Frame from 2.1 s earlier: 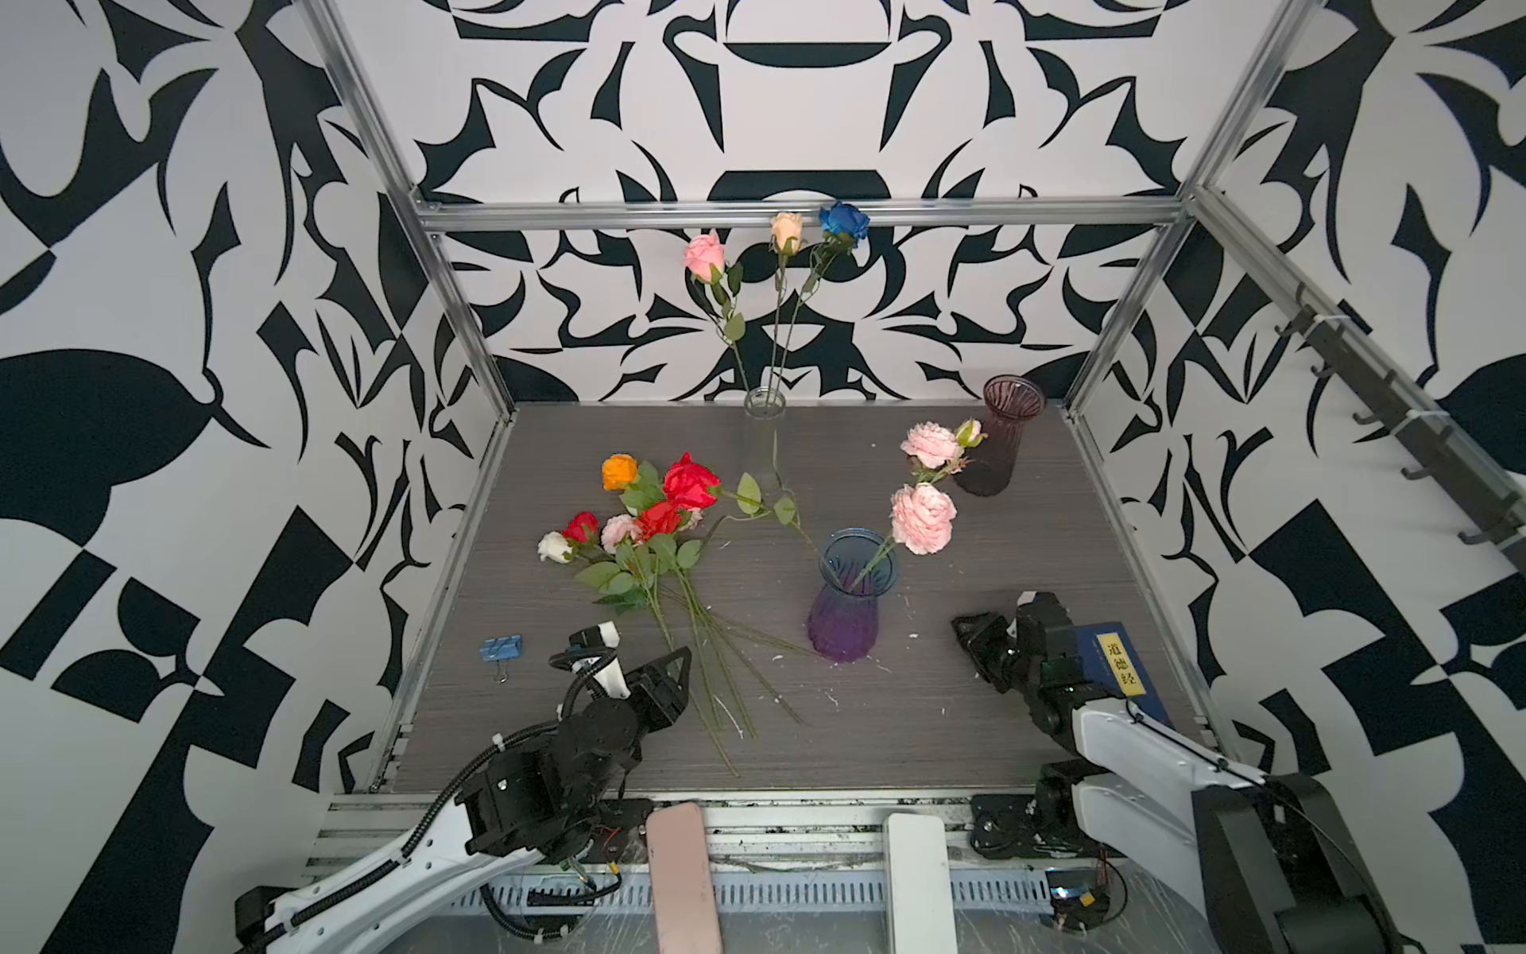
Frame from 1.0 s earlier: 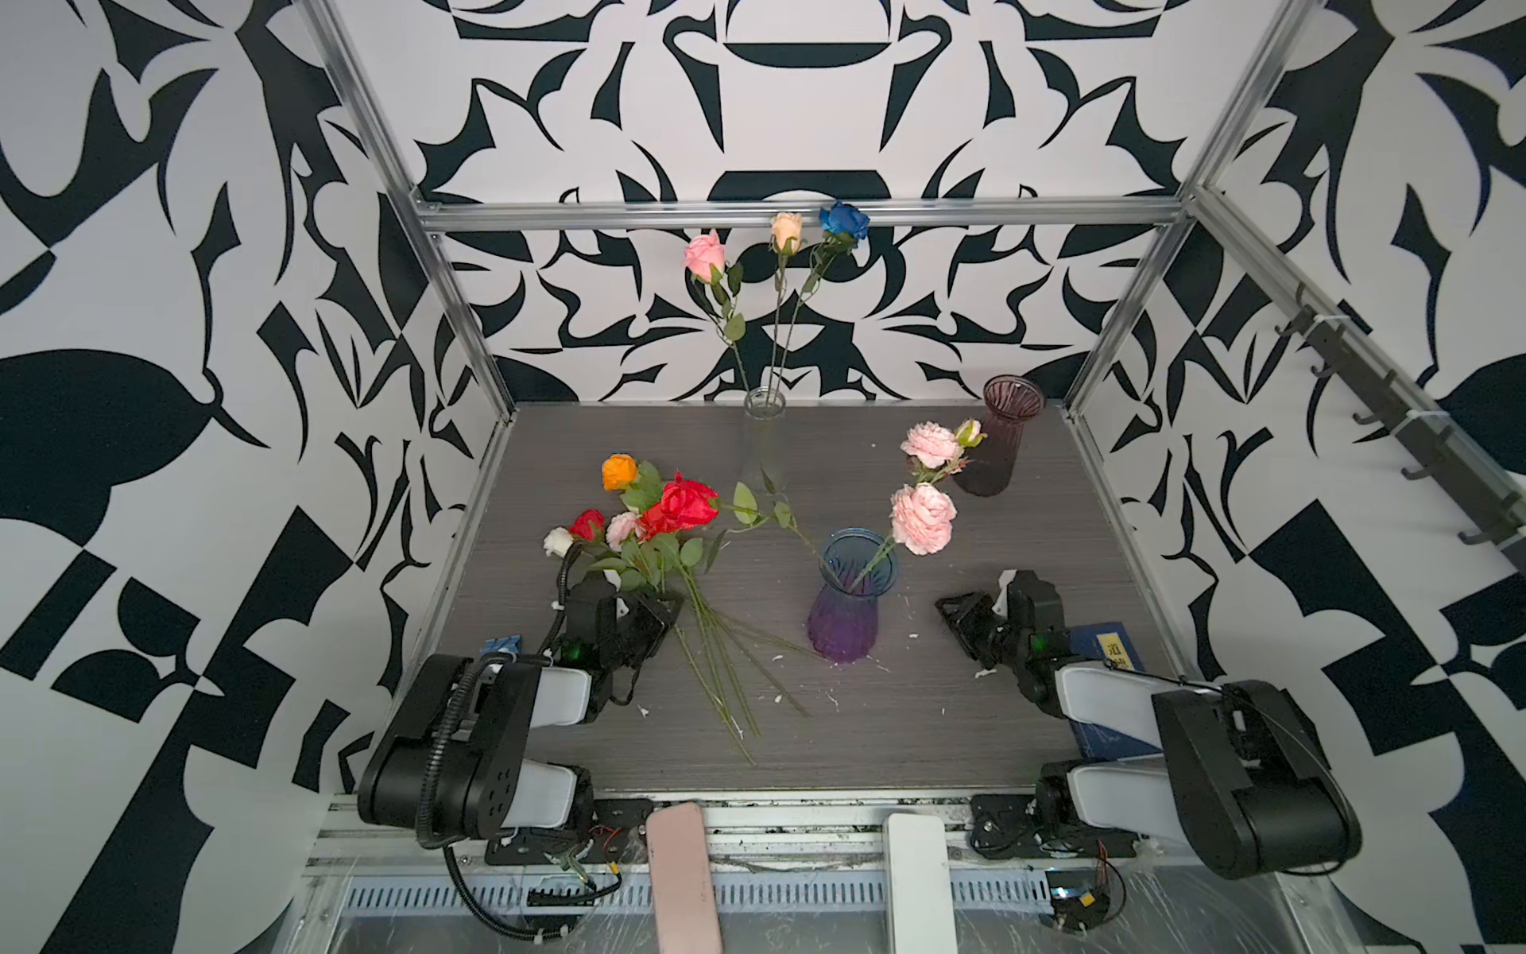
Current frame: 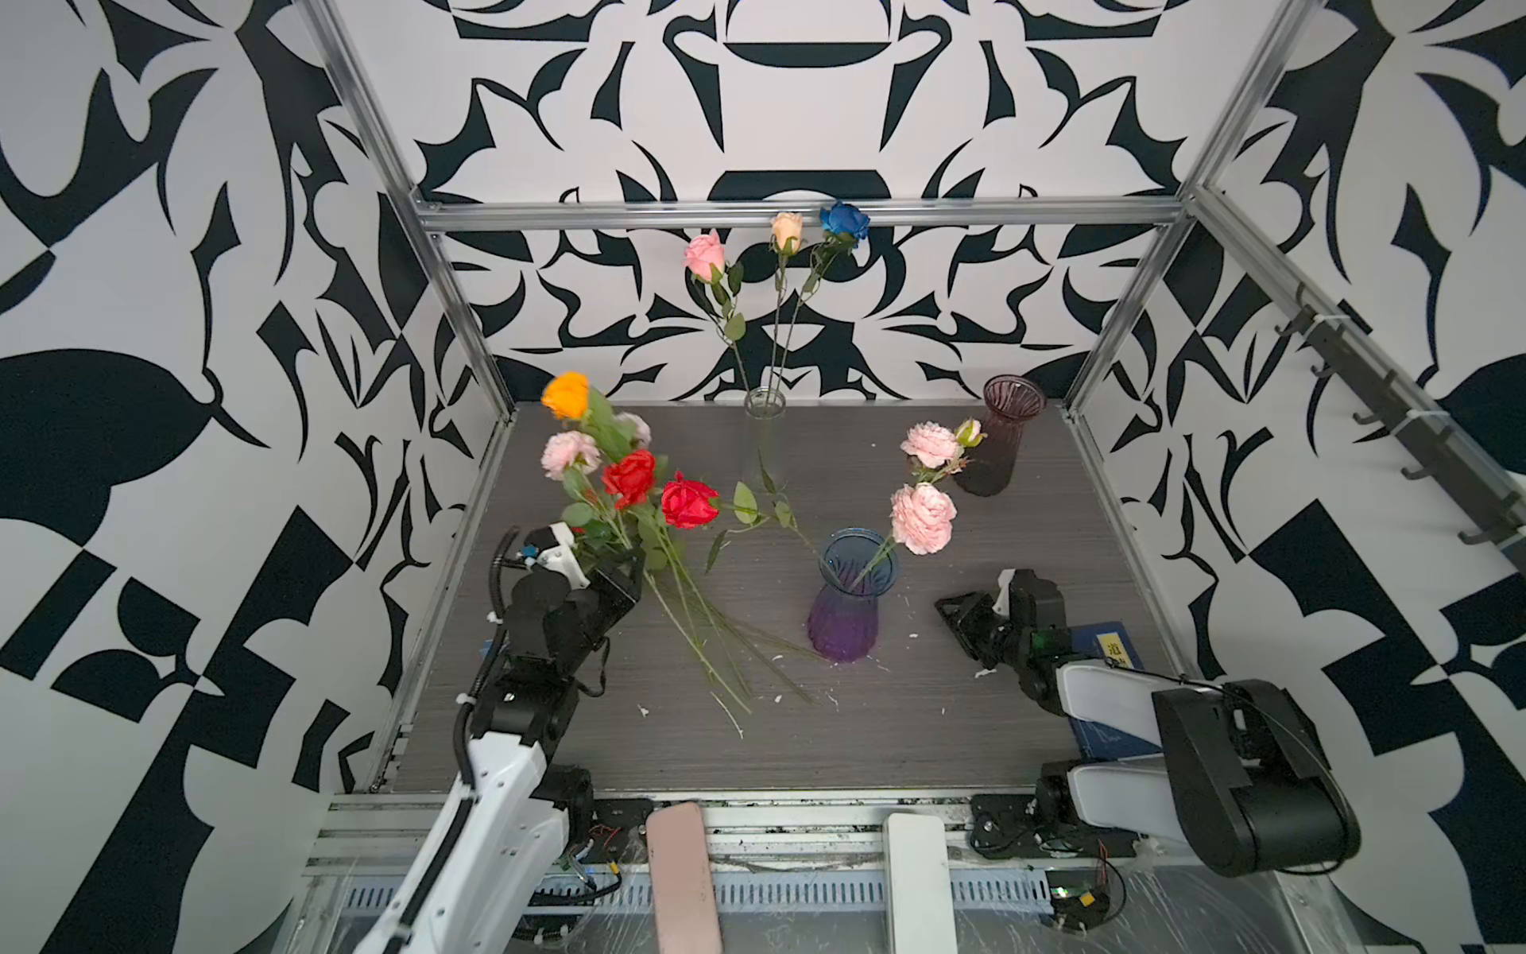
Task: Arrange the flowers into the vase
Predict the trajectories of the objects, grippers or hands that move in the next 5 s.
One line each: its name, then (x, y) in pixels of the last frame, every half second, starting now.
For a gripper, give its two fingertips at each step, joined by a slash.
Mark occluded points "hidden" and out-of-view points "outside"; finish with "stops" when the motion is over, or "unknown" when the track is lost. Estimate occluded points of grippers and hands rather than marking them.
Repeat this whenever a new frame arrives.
scarlet rose: (670, 560) (658, 549) (646, 572) (651, 572) (629, 591) (624, 633) (633, 641) stops
orange rose: (629, 515) (614, 498) (596, 532) (618, 529) (603, 510) (651, 597) stops
pink peony sprig: (634, 537) (615, 529) (589, 560) (610, 551) (596, 537) (629, 568) (684, 615) (696, 615) stops
robot's left gripper: (639, 556)/(641, 553) (626, 536)/(629, 534) (586, 567)/(590, 564) (599, 566)/(603, 564) (594, 561)/(598, 559) (612, 574)/(618, 571) (626, 575)/(648, 564) (628, 606)/(652, 593) (637, 621)/(659, 606) stops

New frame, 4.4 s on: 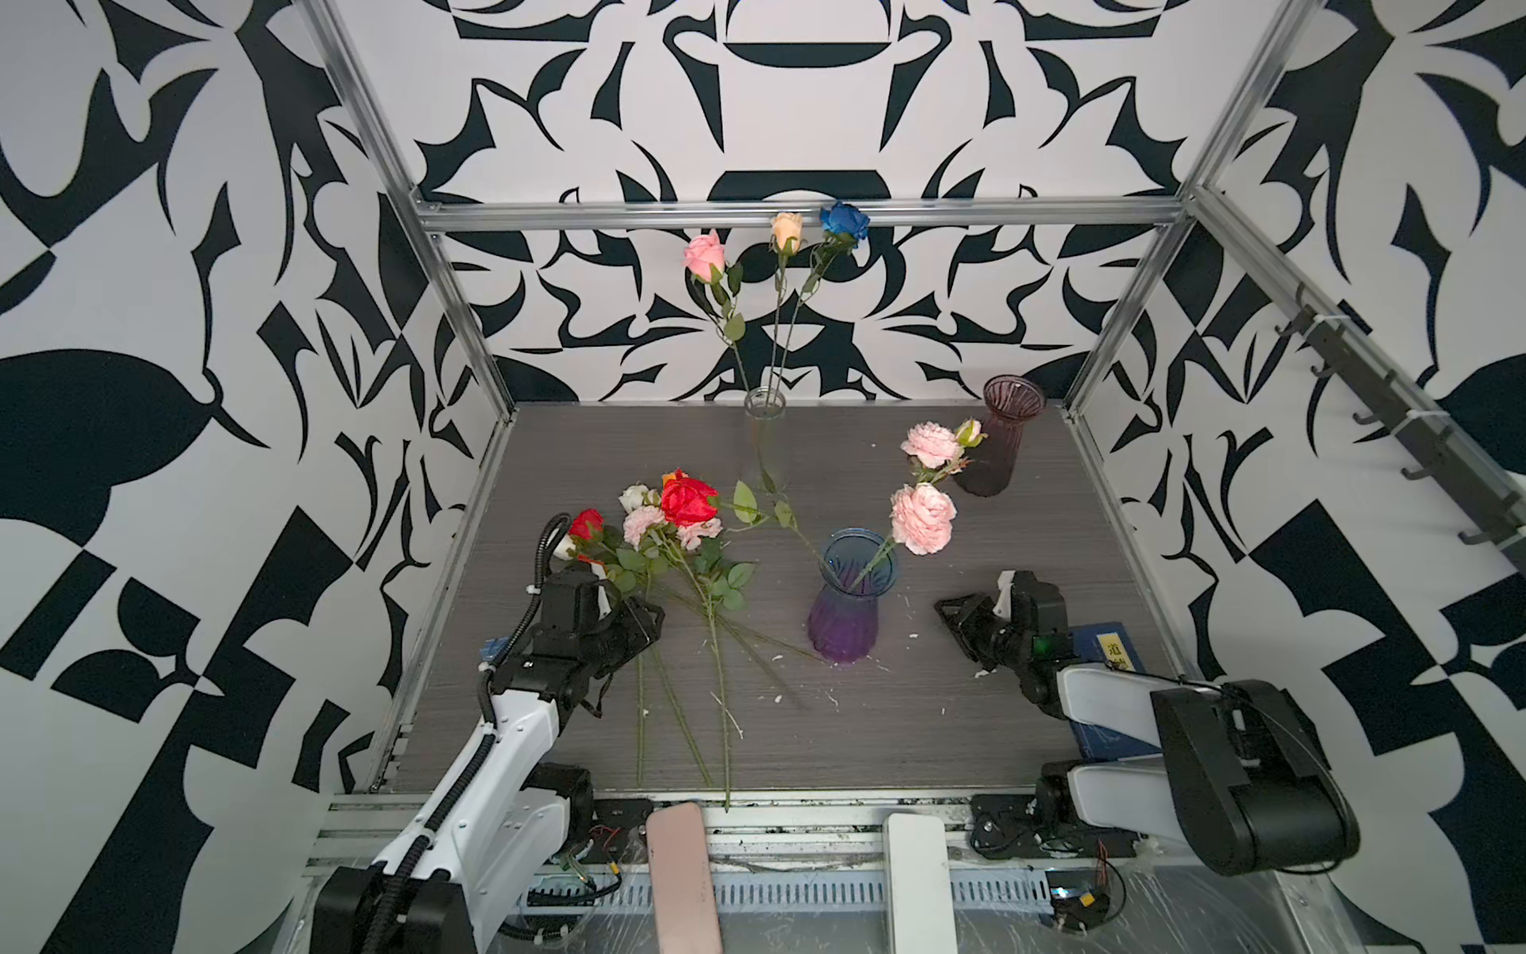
scarlet rose: (641, 649) (641, 649) (641, 649) (641, 649) (641, 649) (641, 649) (643, 647) (646, 644) (616, 594) (564, 481) (625, 379)
robot's left gripper: (639, 629)/(662, 613) (640, 628)/(661, 611) (646, 638)/(662, 624) (649, 637)/(663, 624) (642, 630)/(657, 617) (643, 636)/(659, 621) (645, 652)/(660, 638) (662, 638)/(663, 636) (634, 584)/(635, 582) (603, 489)/(605, 488) (667, 381)/(668, 381)

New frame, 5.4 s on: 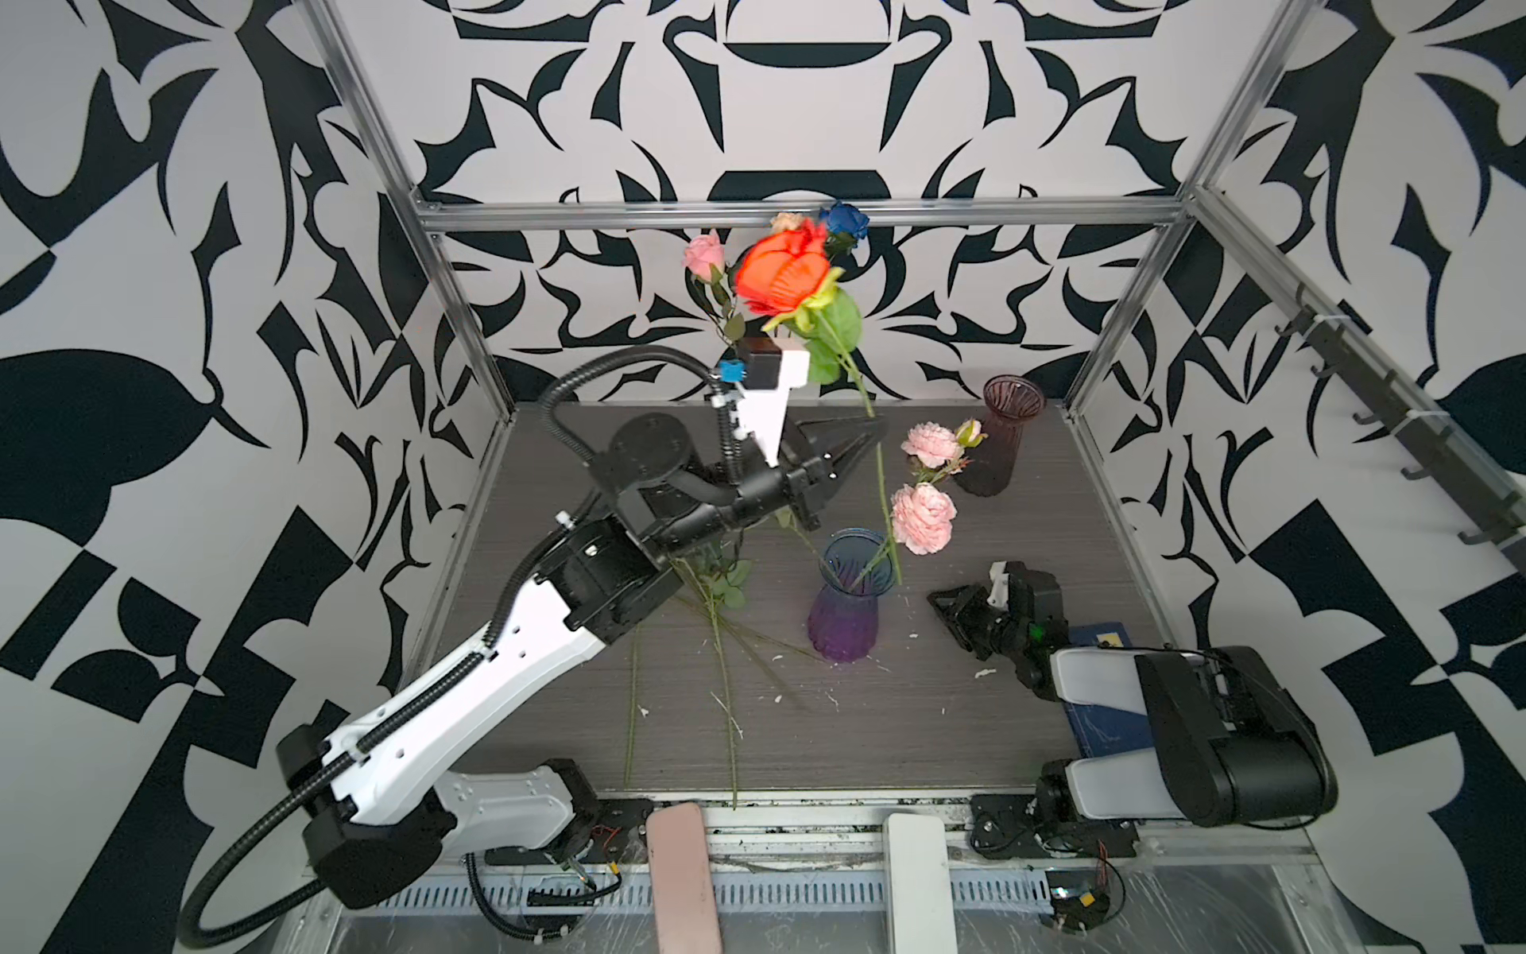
blue-purple glass vase: (849, 596) (849, 596) (849, 596) (849, 596) (849, 596) (849, 596) (842, 593) (838, 593) (837, 590) (851, 555) (881, 487)
scarlet rose: (835, 370) (865, 417) (870, 473) (863, 508) (865, 506) (870, 508) (864, 503) (854, 502) (853, 499) (872, 469) (916, 408)
large crimson rose: (763, 527) (763, 527) (763, 526) (767, 516) (772, 505) (770, 508) (760, 510) (756, 515) (757, 510) (781, 471) (827, 388)
pink peony sprig: (911, 515) (911, 515) (911, 515) (910, 516) (908, 518) (908, 518) (898, 511) (896, 508) (897, 504) (915, 475) (946, 413)
robot's left gripper: (881, 421)/(883, 423) (906, 457)/(909, 459) (884, 480)/(891, 485) (830, 472)/(871, 493) (786, 611)/(798, 651) (773, 692)/(781, 726) (754, 685)/(766, 713) (752, 677)/(763, 705) stops
robot's right gripper: (930, 598)/(938, 611) (932, 598)/(940, 611) (931, 598)/(939, 611) (931, 598)/(938, 611) (923, 600)/(937, 616) (896, 627)/(935, 613) (844, 651)/(879, 614) (829, 612)/(871, 576) (815, 589)/(851, 559) (821, 562)/(857, 536) (864, 470)/(901, 457)

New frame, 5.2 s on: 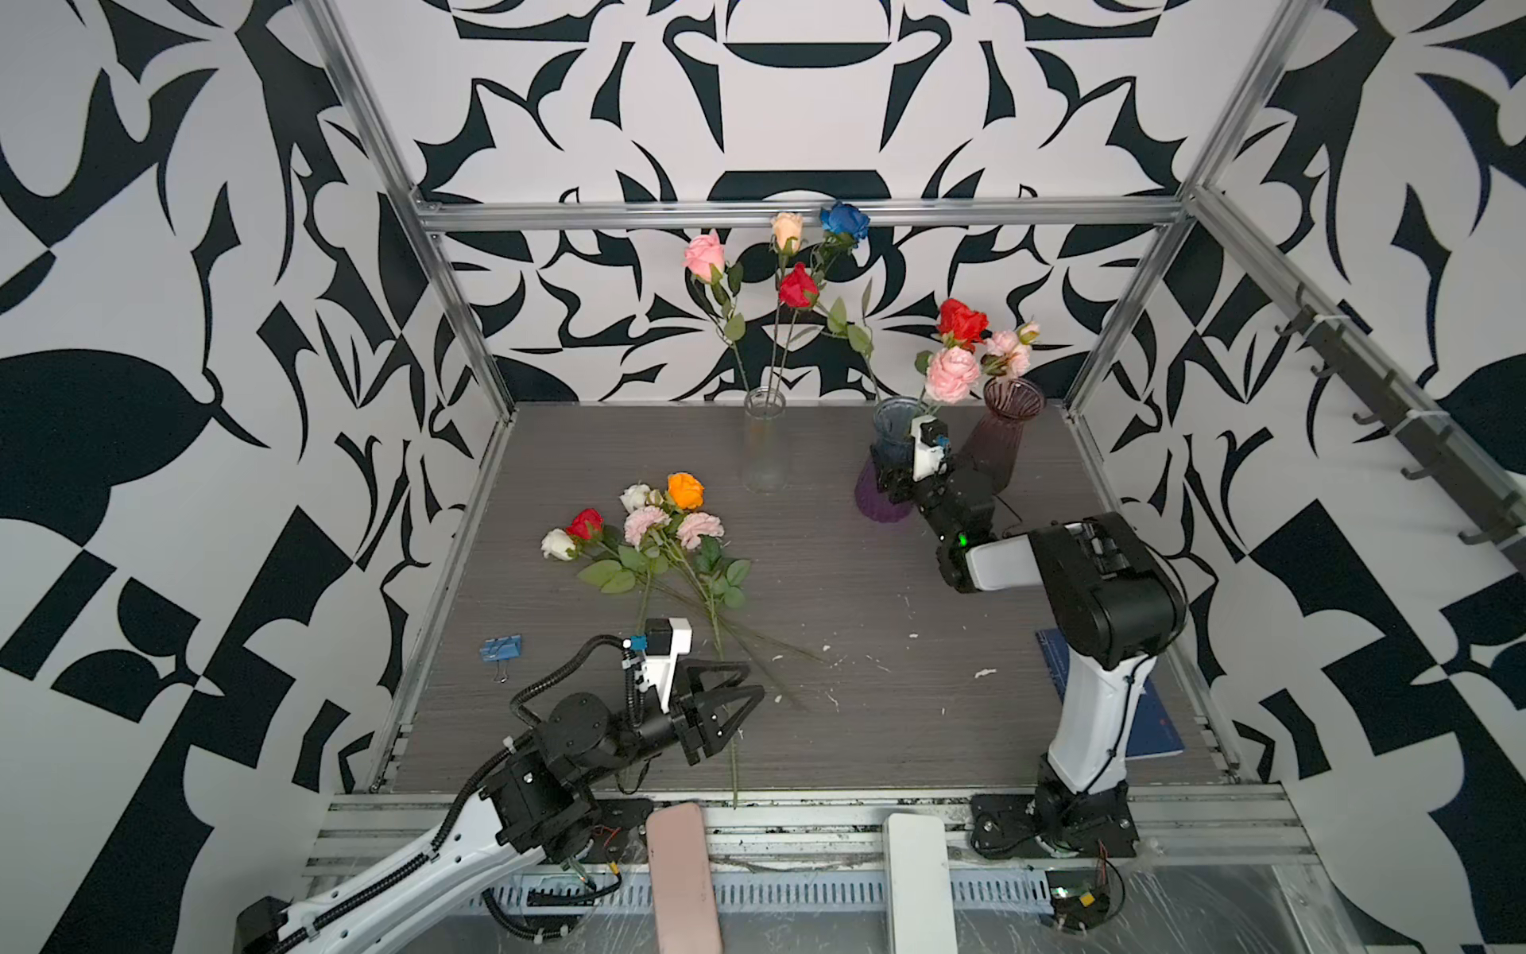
dark red glass vase: (997, 436) (997, 436) (997, 436) (997, 436) (997, 436) (997, 436) (997, 436) (1015, 455) (1045, 500) (976, 547) (907, 593)
robot's right gripper: (874, 444)/(912, 433) (882, 427)/(917, 415) (886, 446)/(917, 429) (885, 453)/(926, 432) (904, 456)/(949, 433) (1025, 383)/(1068, 401) (1037, 385)/(1056, 410) (1037, 420)/(1040, 424) (1066, 508)/(1070, 513) (945, 599)/(950, 602) (898, 606)/(904, 608)

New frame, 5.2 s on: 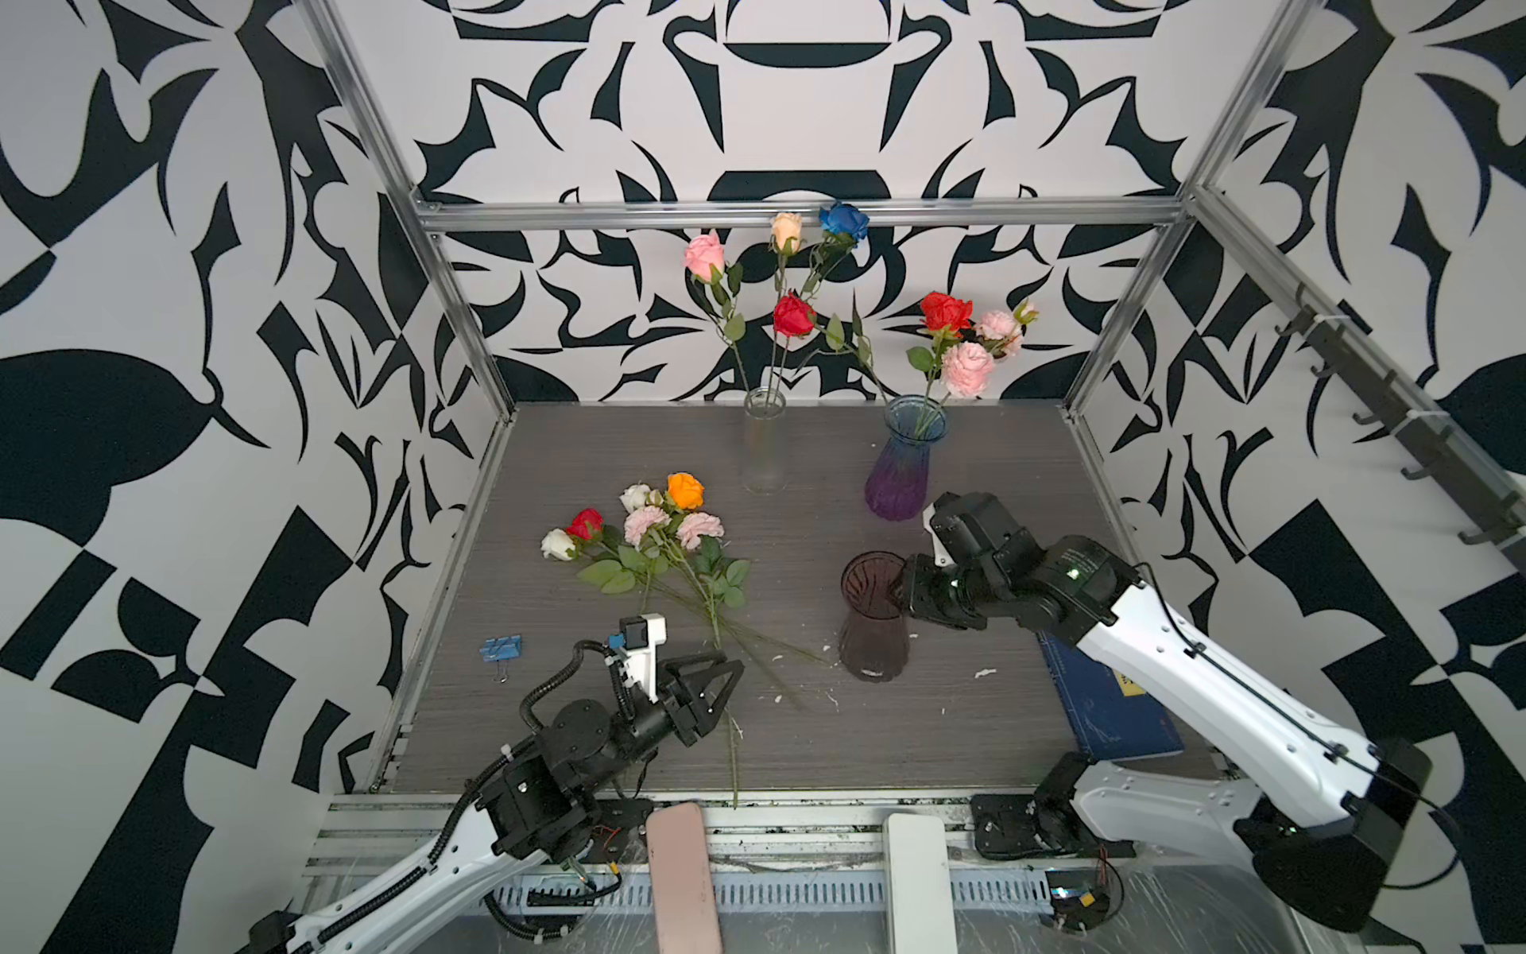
orange rose: (651, 606) (651, 606) (651, 606) (651, 606) (645, 604) (647, 599) (647, 575) (752, 399) (823, 413) (877, 477) (888, 477)
robot's left gripper: (724, 656)/(742, 667) (678, 649)/(703, 642) (653, 622)/(682, 608) (641, 623)/(668, 614) (629, 626)/(663, 615) (620, 613)/(655, 601) (647, 591)/(649, 591) (742, 454)/(744, 454) (885, 419)/(887, 421) (781, 525)/(837, 568) (685, 596)/(720, 592)
robot's right gripper: (886, 594)/(910, 600) (903, 566)/(940, 572) (966, 625)/(1000, 636) (938, 682)/(959, 696) stops

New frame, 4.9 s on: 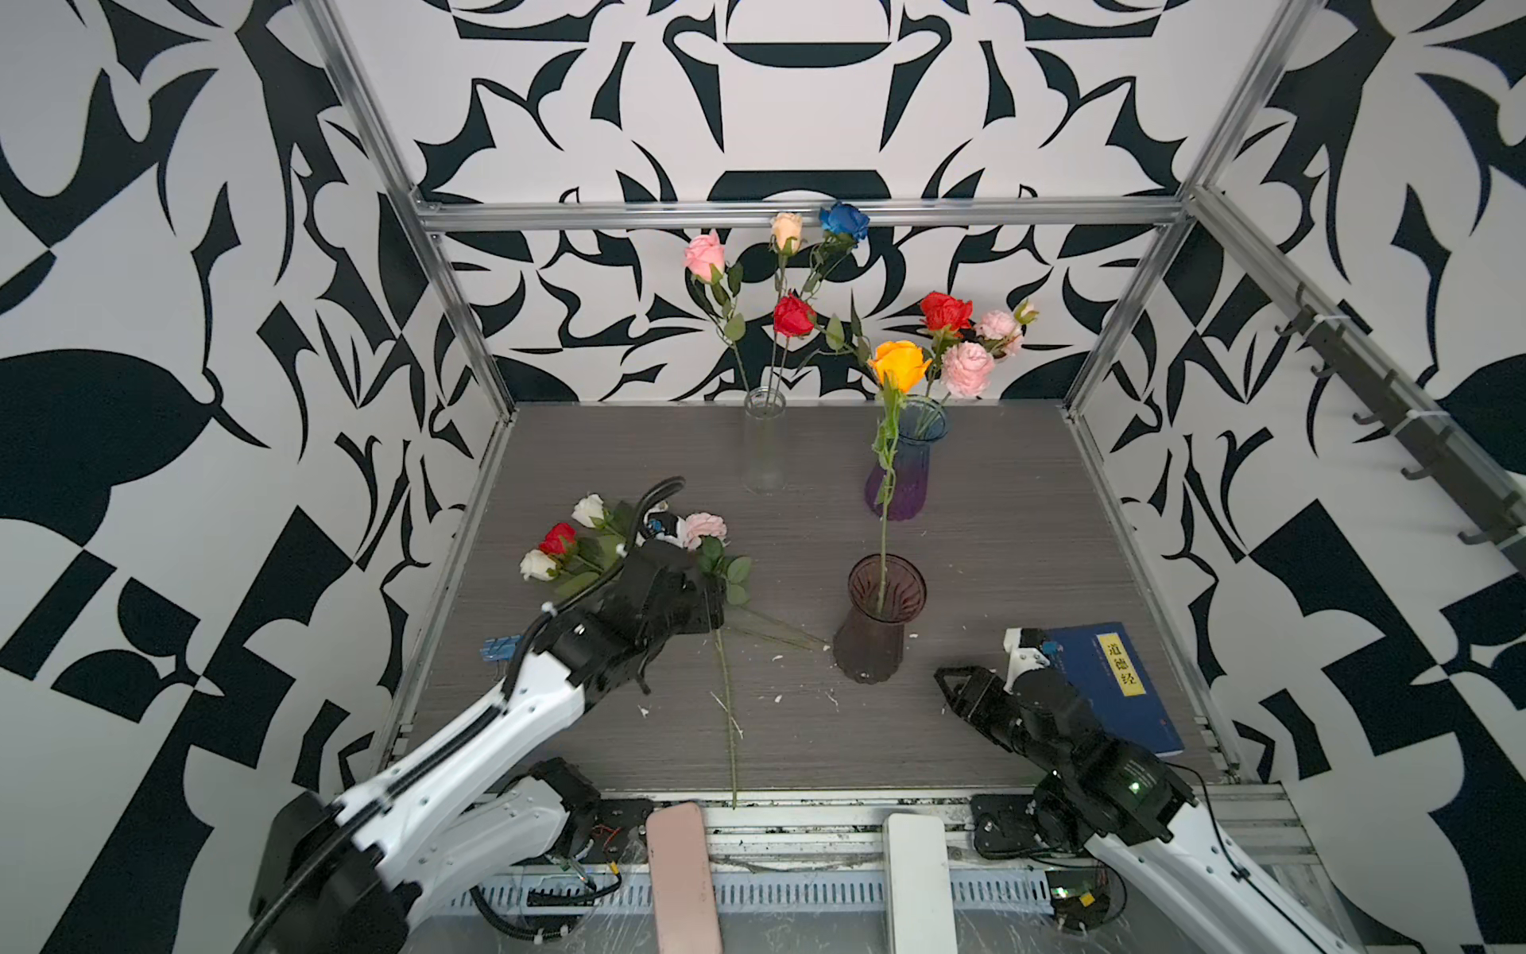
pink peony sprig: (706, 613) (706, 613) (715, 611) (799, 521) (882, 431) (934, 419) (949, 496) (978, 532) (968, 518) stops
robot's left gripper: (683, 588)/(725, 586) (695, 617)/(728, 614) (719, 610)/(721, 609) (708, 468)/(710, 468) (912, 421)/(914, 424) (902, 465)/(944, 518) (685, 607)/(727, 600) (650, 620)/(676, 594) (652, 628)/(673, 604) (635, 604)/(637, 601) (620, 590)/(637, 569)

